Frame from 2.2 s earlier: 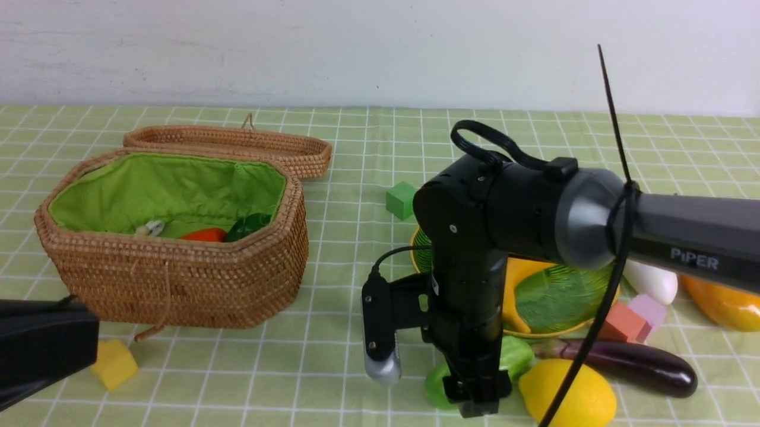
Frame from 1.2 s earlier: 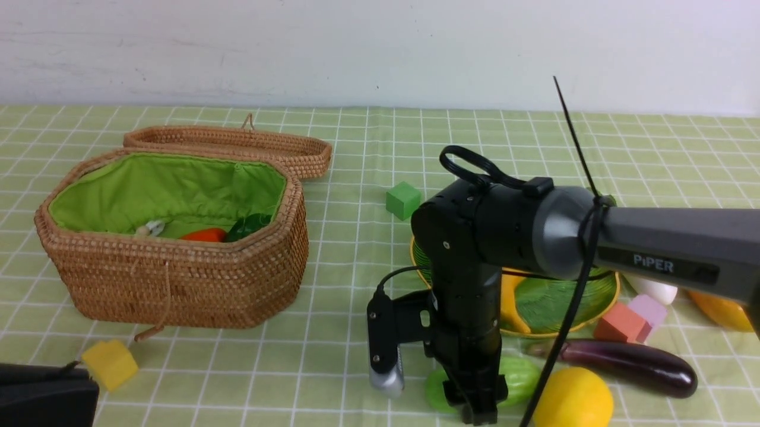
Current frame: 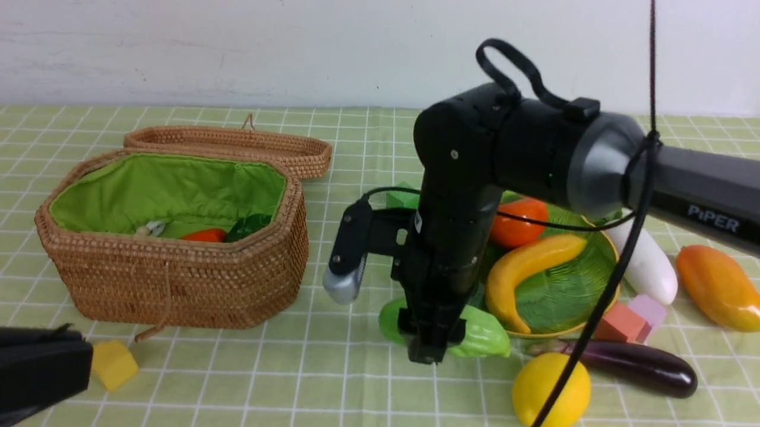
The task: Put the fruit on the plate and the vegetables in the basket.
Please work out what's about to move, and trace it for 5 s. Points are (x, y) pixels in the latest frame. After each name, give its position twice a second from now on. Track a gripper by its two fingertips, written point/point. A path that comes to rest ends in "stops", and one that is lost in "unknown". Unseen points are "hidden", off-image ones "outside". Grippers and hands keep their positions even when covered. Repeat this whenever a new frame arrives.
green gourd: (444, 329) (285, 192) (186, 97) (204, 160) (190, 240) stops
yellow lemon: (551, 391) (564, 399) (557, 396) (563, 399) (564, 399) (564, 399) (564, 399) (564, 399) (559, 405) (559, 382) (575, 289)
robot's left gripper: (80, 361)/(83, 365) (8, 204)/(14, 208) outside outside outside outside (83, 286)/(88, 293) (91, 325)/(96, 333) (92, 330)/(96, 338) (92, 319)/(98, 328) (86, 225)/(94, 235)
robot's right gripper: (424, 361)/(426, 319) (252, 209)/(277, 168) (151, 103)/(189, 72) (159, 141)/(207, 106) (108, 106)/(143, 87) (323, 265)/(324, 264) (577, 332)/(584, 329) (525, 370)/(602, 385) (526, 401)/(594, 411) (516, 400)/(586, 403) (558, 237)/(619, 247)

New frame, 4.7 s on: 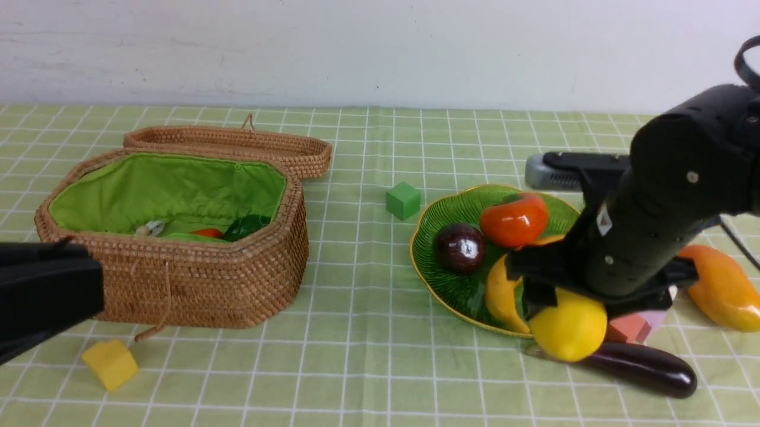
yellow lemon: (568, 325) (579, 264) (572, 270) (582, 260) (583, 257) (581, 257) (576, 241) (590, 266) (545, 278) (553, 287) (549, 288)
robot's left gripper: (92, 274)/(99, 284) (85, 223)/(94, 233) (78, 190)/(88, 201) (86, 232)/(97, 245) (88, 241)/(98, 255) (88, 245)/(98, 259) (89, 246)/(99, 260) (90, 252)/(100, 267) (90, 254)/(101, 269) (98, 295)/(108, 312) (108, 386)/(116, 412)
robot's right gripper: (529, 312)/(597, 313) (550, 246)/(608, 256) (542, 253)/(600, 263) (556, 226)/(615, 237) (551, 237)/(614, 249) (548, 237)/(611, 250) (547, 221)/(603, 232) (560, 245)/(619, 255) (558, 251)/(623, 263) (642, 269)/(665, 266) (671, 383)/(690, 369)

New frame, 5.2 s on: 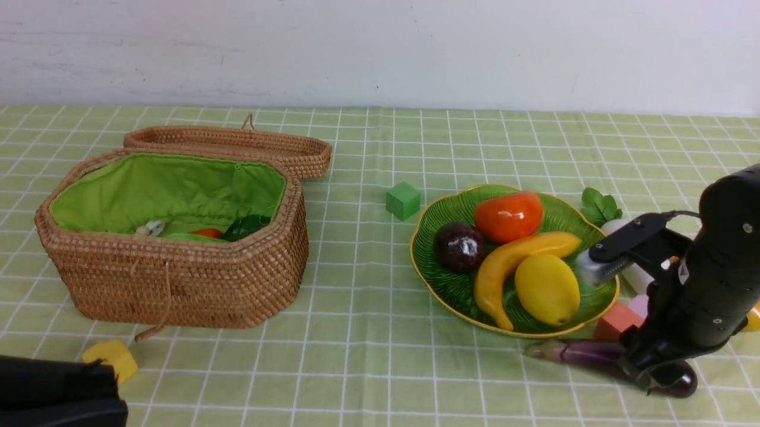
purple eggplant: (620, 364) (610, 366) (609, 365) (621, 372) (437, 236) (245, 142) (188, 156) (178, 191) (170, 219) stops
robot's left gripper: (109, 391)/(117, 418) (109, 398)/(116, 425) (108, 402)/outside (104, 408)/outside (63, 298)/(78, 317) outside outside outside/(12, 205) (103, 297)/(116, 324) stops
robot's right gripper: (639, 380)/(678, 348) (628, 399)/(664, 368) (629, 400)/(658, 373) outside/(692, 400) (479, 306)/(513, 279) (241, 184)/(279, 164) (212, 204)/(260, 171) (392, 108)/(418, 84) (685, 123)/(687, 123) (644, 243)/(691, 237) (624, 244)/(666, 228)

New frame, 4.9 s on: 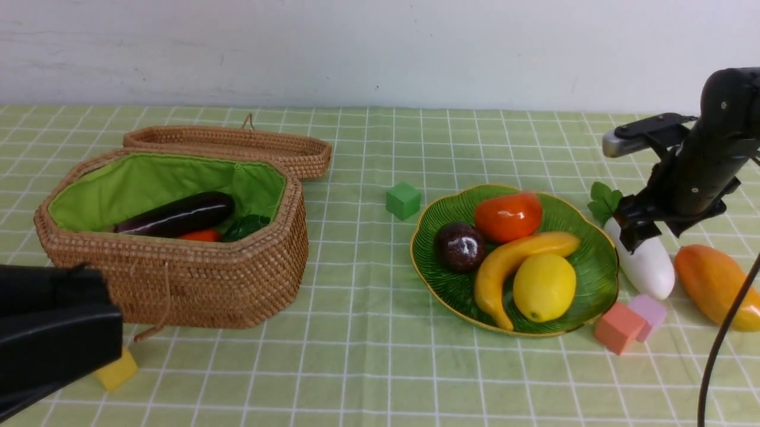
white radish with green leaves: (635, 246) (638, 244) (640, 243) (662, 200) (484, 135) (276, 116) (197, 153) (196, 201) (192, 218) stops
robot's left gripper: (104, 298)/(117, 328) (104, 297)/(118, 328) (104, 293)/(118, 325) (104, 293)/(118, 325) (56, 240)/(77, 262) outside outside outside outside/(14, 210) (101, 310)/(116, 341) (101, 309)/(117, 340)
robot's right gripper: (627, 246)/(669, 230) (618, 255)/(658, 240) (614, 264)/(651, 253) (634, 221)/(674, 207) (533, 147)/(578, 139) (209, 141)/(257, 115) (169, 175)/(212, 147) (162, 181)/(213, 147) (296, 154)/(300, 151) (577, 134)/(578, 134) (736, 215)/(743, 214)

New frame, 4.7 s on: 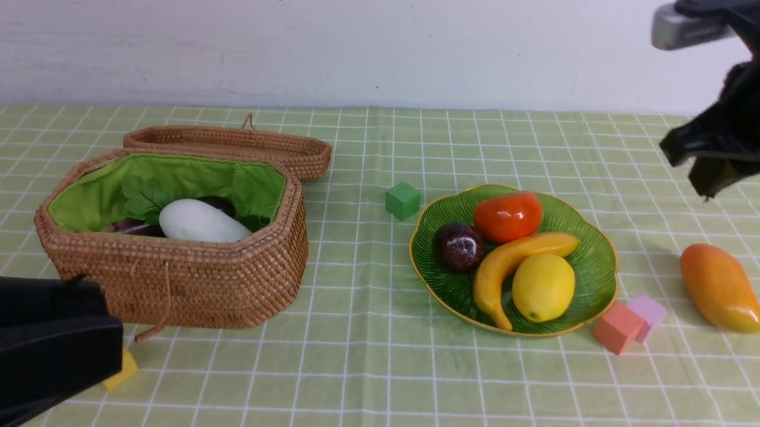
yellow lemon: (544, 286) (544, 286) (544, 286) (544, 286) (544, 286) (544, 286) (544, 286) (537, 295) stops
orange mango: (721, 287) (721, 287) (721, 285) (721, 283) (697, 266) (609, 208) (589, 217) (573, 243) (566, 253) stops
robot's left gripper: (101, 309)/(117, 341) (101, 309)/(117, 340) (101, 319)/(117, 352) (101, 320)/(117, 354) (100, 327)/(117, 362) (62, 267)/(85, 297) (53, 258)/(78, 287) (53, 257)/(78, 287) (53, 250)/(79, 280) outside (69, 414)/(69, 414)
robot's right gripper: (698, 183)/(699, 183) (707, 237)/(744, 235) (694, 285)/outside (687, 302)/(743, 306) (694, 300)/(749, 304) (578, 226)/(628, 226) (554, 245)/(601, 245) (552, 242)/(609, 242) (624, 193)/(660, 193) outside outside

